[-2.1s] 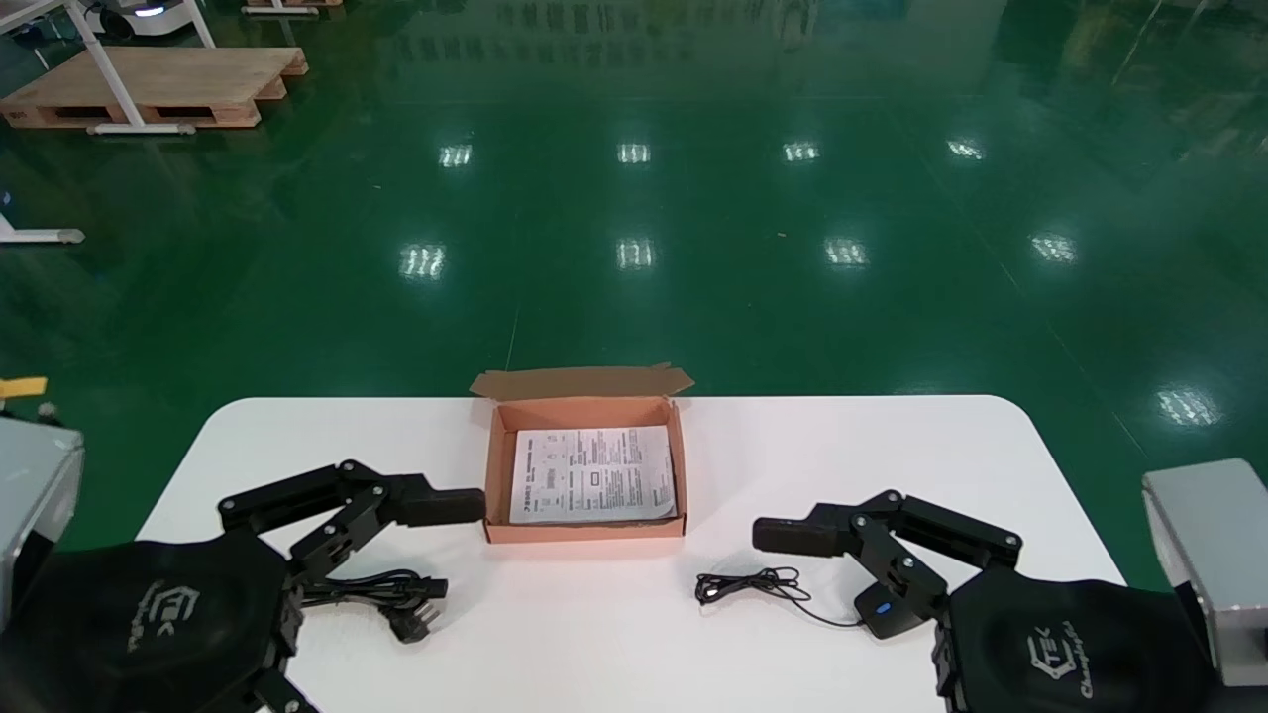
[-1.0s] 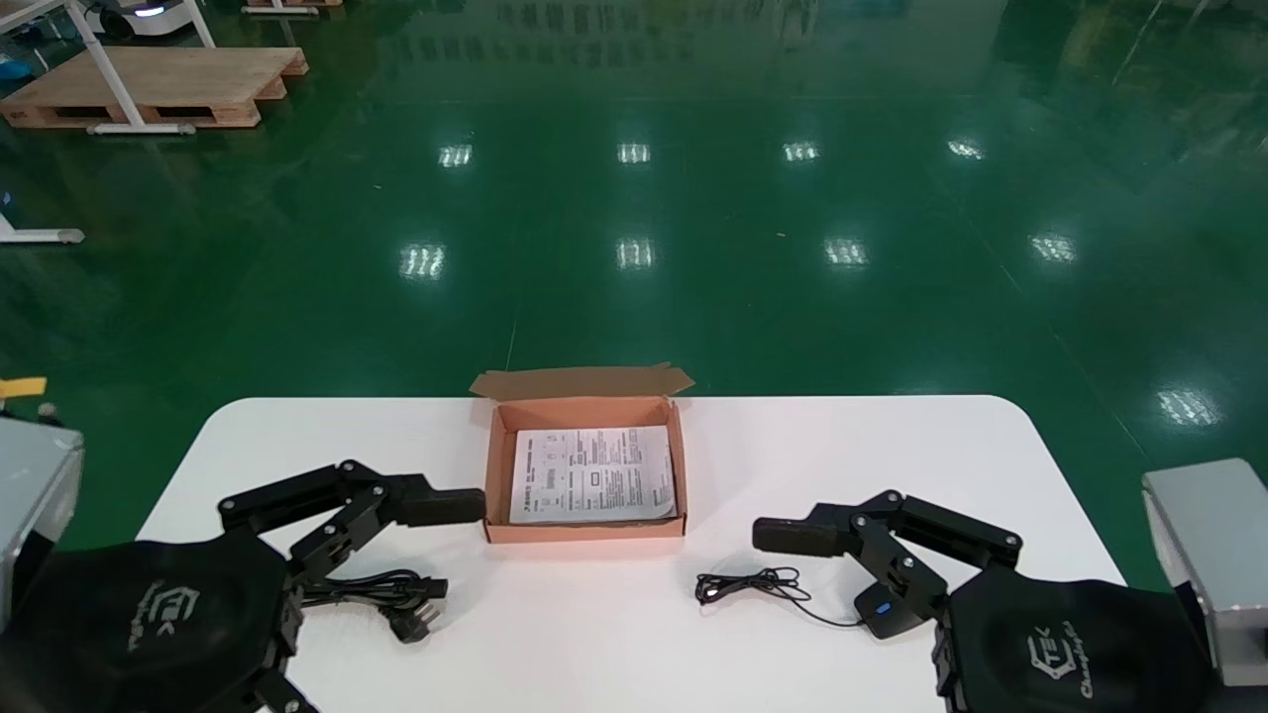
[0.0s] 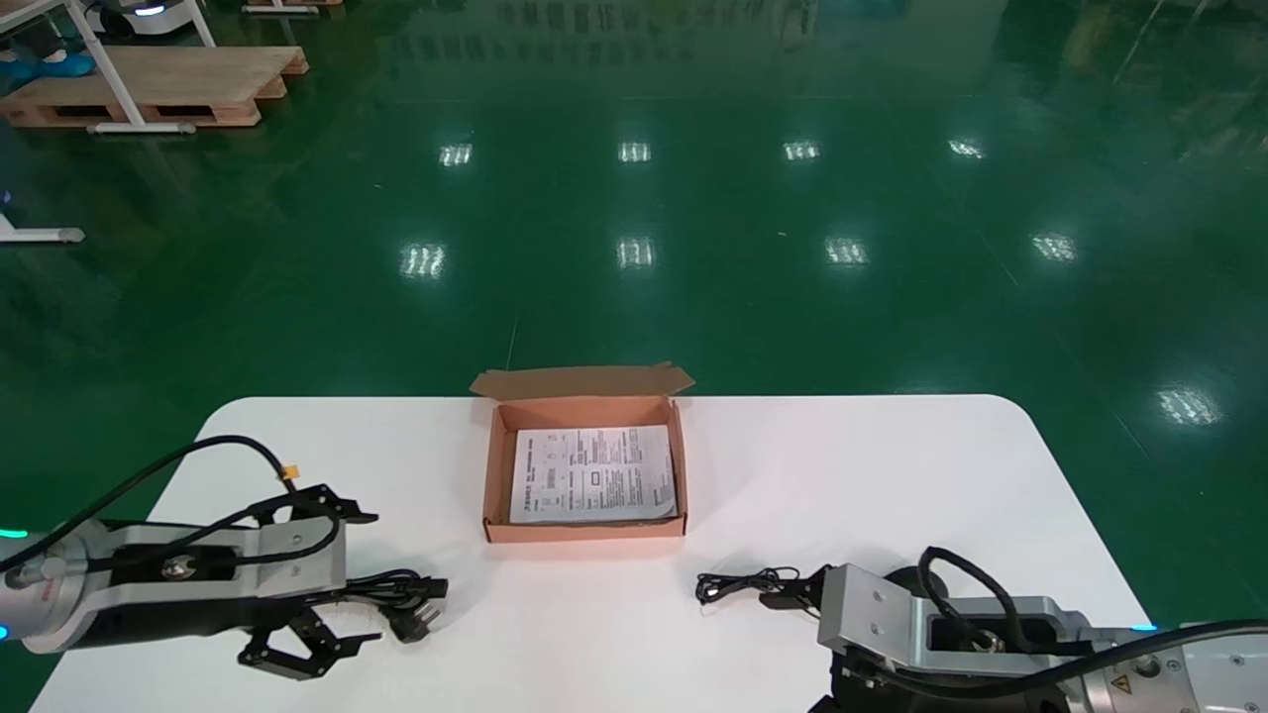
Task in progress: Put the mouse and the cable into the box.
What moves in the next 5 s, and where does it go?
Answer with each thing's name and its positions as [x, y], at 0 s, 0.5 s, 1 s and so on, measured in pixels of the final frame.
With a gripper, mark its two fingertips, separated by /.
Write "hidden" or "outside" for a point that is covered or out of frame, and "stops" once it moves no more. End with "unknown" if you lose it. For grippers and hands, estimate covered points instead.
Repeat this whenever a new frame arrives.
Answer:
black power cable: [376, 598] [376, 598] [376, 598] [376, 598] [376, 598] [376, 598] [376, 598] [376, 598] [376, 598] [369, 569] [359, 533]
robot's left gripper: [352, 639]/[359, 548] [306, 670]/[318, 586] [340, 643]/[350, 565] [353, 627]/[363, 552] [350, 626]/[358, 550] [347, 633]/[356, 556] [347, 633]/[356, 556] [347, 633]/[356, 557] [348, 630]/[356, 560] [353, 618]/[359, 572] [357, 603]/[359, 587]
robot's right gripper: outside/[768, 619] [744, 700]/[762, 603] [750, 706]/[768, 608] outside/[765, 619] outside/[765, 621] [733, 682]/[748, 593] [729, 628]/[742, 554] [742, 617]/[756, 547] [740, 614]/[753, 550] [738, 603]/[746, 561] [739, 589]/[742, 575]

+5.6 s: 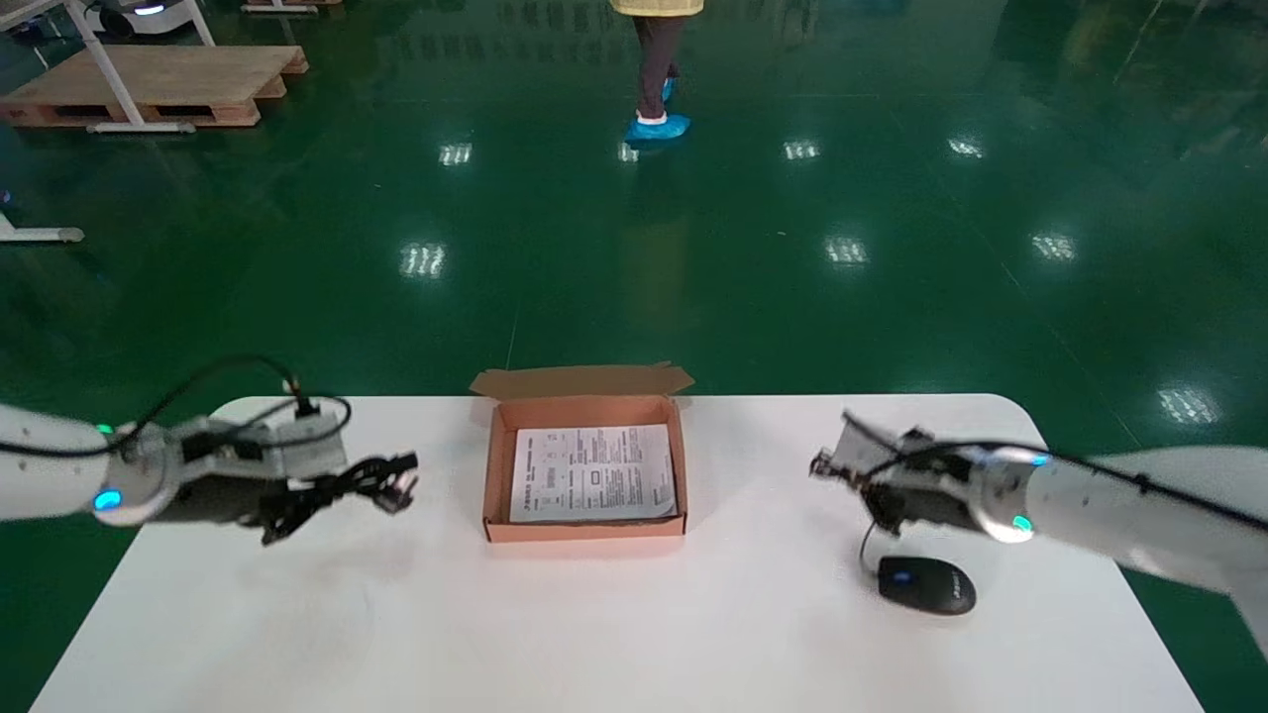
black power cable: [347, 489] [512, 368] [583, 408] [607, 442] [612, 459] [618, 475] stops
black wired mouse: [925, 584] [884, 298] [871, 251] [850, 209] [875, 256] [900, 303] [804, 365] [648, 425] [509, 461] [526, 473] [538, 483]
robot's left gripper: [366, 492]/[365, 482] [534, 396]/[532, 386] [558, 403]/[557, 394] [600, 412]/[601, 402] [603, 425]/[604, 415] [584, 410]/[586, 387] [431, 284]/[411, 234] [405, 271]/[374, 205] stops
robot's right gripper: [829, 448]/[831, 443] [897, 147]/[901, 141] [896, 129]/[901, 123] [896, 133]/[901, 127] [895, 131]/[900, 125] [892, 137]/[897, 131] [797, 206]/[801, 200] [626, 287]/[628, 281] [487, 372]/[488, 365] stops

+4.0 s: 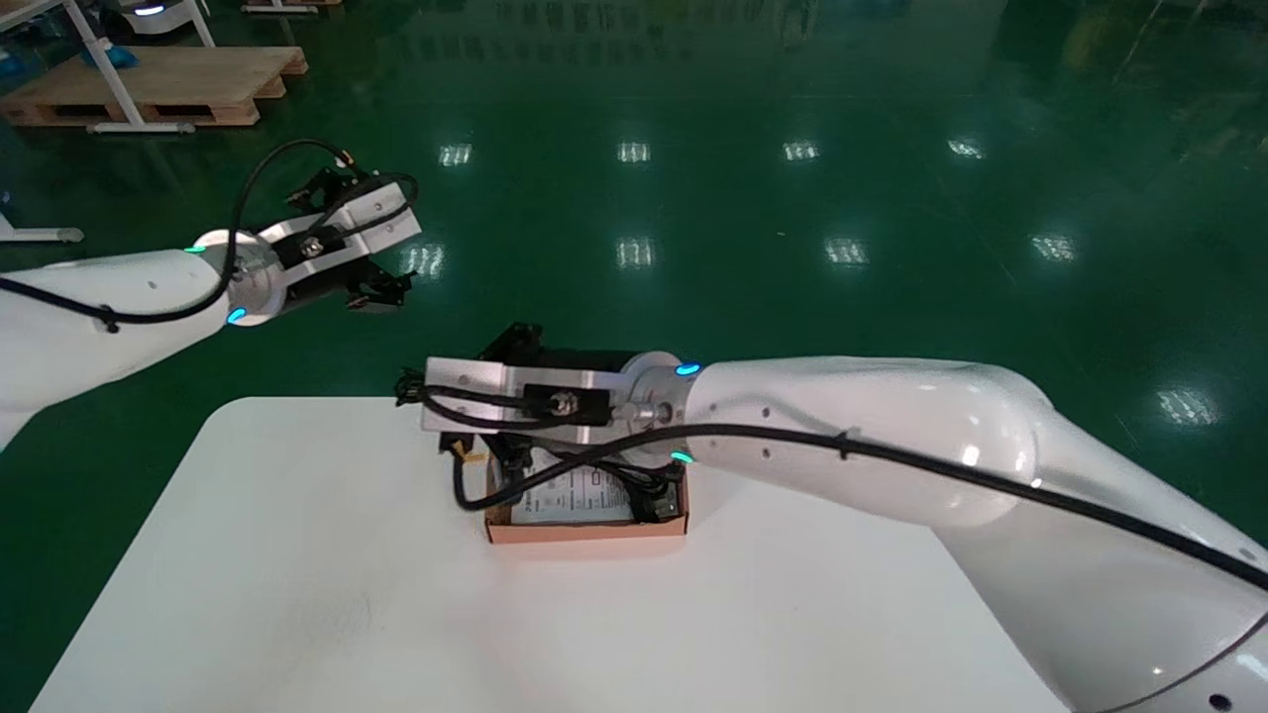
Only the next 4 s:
black wired mouse: [509, 461] [526, 473] [538, 483] [555, 493] [580, 498] stops
robot's left gripper: [404, 274]/[372, 204] [403, 275]/[370, 205] [402, 276]/[369, 206] [402, 277]/[368, 207] [401, 278]/[368, 208] [401, 278]/[368, 208] [415, 327]/[378, 262] [461, 422]/[422, 361] [504, 489]/[467, 419]
robot's right gripper: [487, 372]/[488, 365] [474, 373]/[475, 366] [482, 375]/[483, 368] [551, 404]/[552, 398] [568, 416]/[570, 405] [594, 488]/[605, 457] [608, 576]/[638, 515] [630, 621]/[667, 535] [707, 682]/[729, 544]

